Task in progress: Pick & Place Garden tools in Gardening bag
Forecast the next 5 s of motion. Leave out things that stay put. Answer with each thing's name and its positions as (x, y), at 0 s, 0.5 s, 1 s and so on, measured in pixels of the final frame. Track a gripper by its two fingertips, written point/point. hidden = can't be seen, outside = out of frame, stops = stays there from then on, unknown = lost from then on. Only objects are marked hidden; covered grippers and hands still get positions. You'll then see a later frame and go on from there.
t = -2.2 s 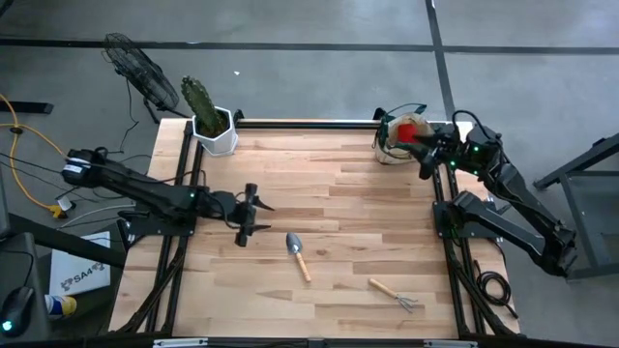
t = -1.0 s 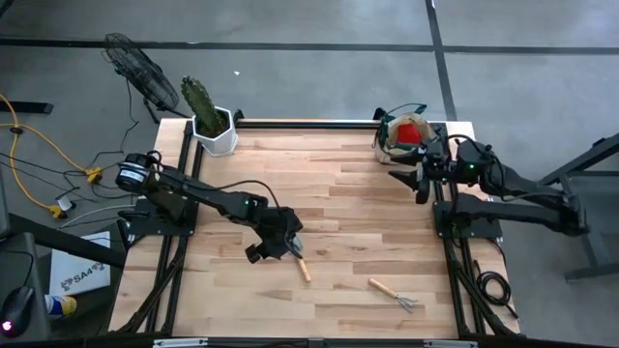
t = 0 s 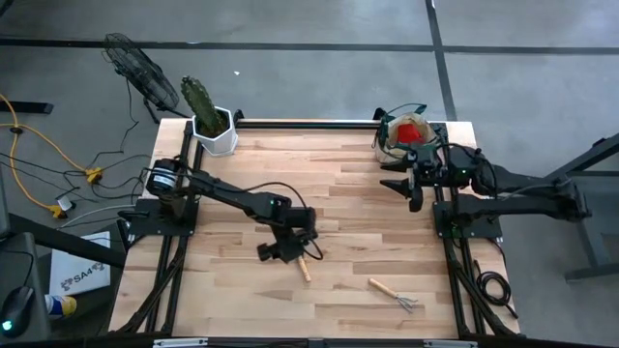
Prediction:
small trowel with wooden handle: (298, 255) (298, 255) (298, 255) (297, 256) (297, 256) (307, 241) (329, 199) (339, 152) (339, 140) stops
robot's left gripper: (301, 258)/(287, 264) (304, 250)/(290, 255) (302, 255)/(291, 260) (299, 258)/(293, 260) (298, 257)/(294, 258) (303, 241)/(301, 242) (334, 197)/(332, 200) (336, 147)/(337, 151) (334, 135)/(336, 138) stops
robot's right gripper: (380, 181)/(380, 168) (373, 190)/(372, 177) (372, 192)/(372, 178) (373, 194)/(372, 180) (373, 195)/(372, 181) (372, 194)/(372, 181) (370, 178)/(372, 165) (366, 170)/(371, 156) (358, 158)/(365, 144) (358, 148)/(364, 134) (354, 140)/(358, 125)

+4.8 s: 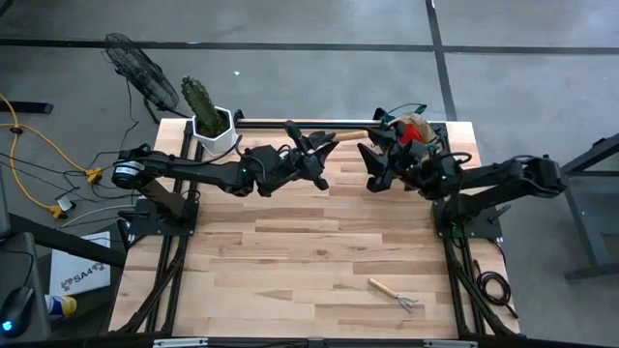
small trowel with wooden handle: (339, 137) (339, 137) (339, 136) (338, 136) (338, 136) (348, 135) (371, 142) (390, 163) (396, 166) (397, 162) (396, 156)
robot's left gripper: (336, 135)/(337, 139) (335, 135)/(337, 138) (334, 133)/(335, 137) (333, 133)/(335, 137) (333, 132)/(336, 140) (328, 137)/(330, 146) (308, 169)/(307, 180) (290, 197)/(286, 207) (281, 212)/(277, 220) stops
robot's right gripper: (358, 144)/(362, 129) (346, 139)/(351, 124) (348, 136)/(351, 127) (348, 134)/(350, 129) (348, 133)/(349, 129) (356, 128)/(358, 124) (375, 135)/(377, 131) (377, 159)/(378, 155) (389, 166)/(390, 162) (392, 159)/(393, 155) (385, 157)/(386, 153)

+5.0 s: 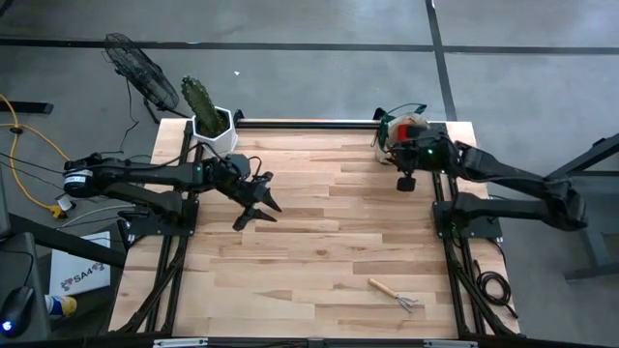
robot's right gripper: (385, 157)/(386, 153) (383, 154)/(383, 150) (387, 146)/(388, 142) (388, 143)/(391, 138) (390, 141)/(393, 136) (393, 138)/(403, 128) (393, 136)/(406, 128) (399, 130)/(413, 124) (387, 140)/(398, 133) (393, 140)/(404, 134) (399, 155)/(410, 143)

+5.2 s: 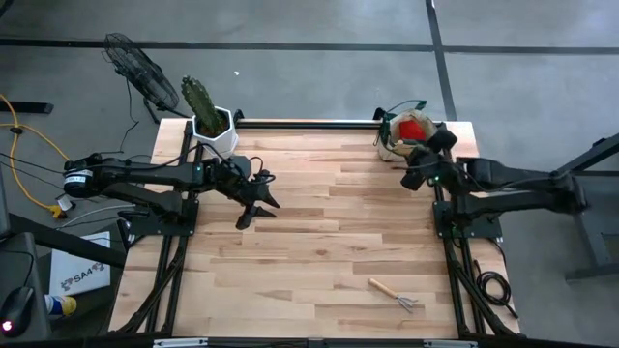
small trowel with wooden handle: (401, 149) (401, 149) (401, 149) (401, 149) (395, 152) (379, 161) (362, 171) (344, 183) hidden hidden hidden
canvas gardening bag with green trim: (406, 135) (406, 135) (406, 135) (405, 136) (399, 139) (383, 149) (366, 159) (348, 170) (332, 178) (320, 181) (313, 182)
robot's left gripper: (279, 208)/(276, 217) (279, 208)/(276, 217) (279, 208)/(276, 217) (279, 208)/(276, 217) (279, 208)/(276, 217) (279, 208)/(275, 217) (279, 209)/(275, 217) (278, 209)/(275, 217) (280, 208)/(276, 216) (287, 200)/(284, 209) (289, 194)/(287, 203)
robot's right gripper: (405, 154)/(415, 140) (411, 152)/(418, 139) (419, 144)/(428, 131) (419, 140)/(423, 134) (409, 135)/(409, 135) (391, 141)/(391, 141) (367, 149)/(368, 149) (337, 166)/(337, 166) (322, 166)/(322, 166) (303, 171)/(303, 170) (299, 160)/(299, 160)

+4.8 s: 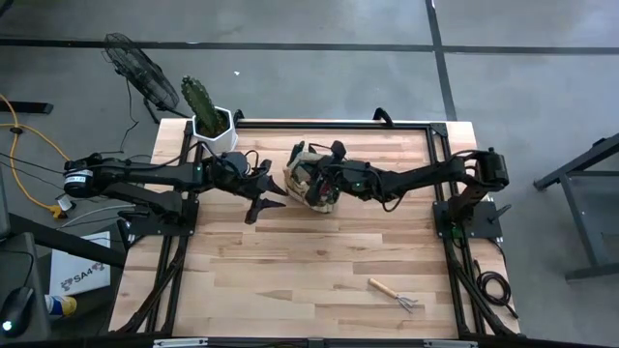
robot's right gripper: (299, 162)/(299, 162) (297, 165)/(297, 164) (296, 167)/(297, 166) (295, 169)/(301, 158) (300, 180)/(304, 168) (304, 195)/(307, 182) (320, 188)/(325, 174) (341, 160)/(352, 155) (331, 159)/(339, 153) (330, 163)/(338, 157) (327, 162)/(333, 157)

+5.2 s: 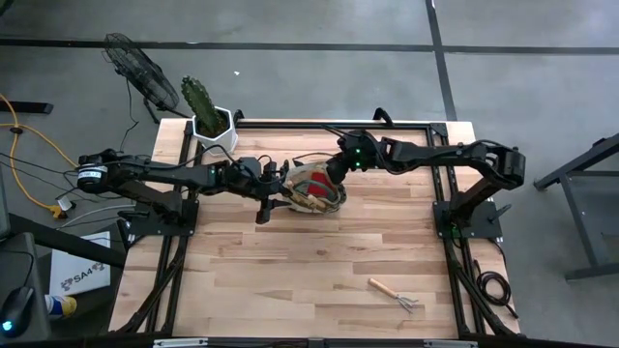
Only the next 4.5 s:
small trowel with wooden handle: (310, 201) (309, 199) (305, 194) (304, 194) (302, 195) stops
canvas gardening bag with green trim: (314, 188) (314, 185) (314, 184) (316, 188) (317, 193) (314, 201) stops
robot's left gripper: (292, 195)/(291, 204) (290, 192)/(289, 201) (286, 177)/(287, 186) (287, 166)/(290, 175) (294, 167)/(297, 175) (297, 157)/(300, 165) (297, 154)/(301, 162) (297, 156)/(300, 164) (294, 158)/(297, 166) (283, 160)/(286, 168)
robot's right gripper: (327, 162)/(333, 156) (330, 159)/(331, 159) (333, 166)/(333, 166) (338, 181)/(338, 181) (337, 193)/(337, 193) (332, 207)/(332, 207) (333, 208)/(333, 208) (336, 205)/(336, 204) (336, 206)/(342, 197) (358, 206)/(363, 196)

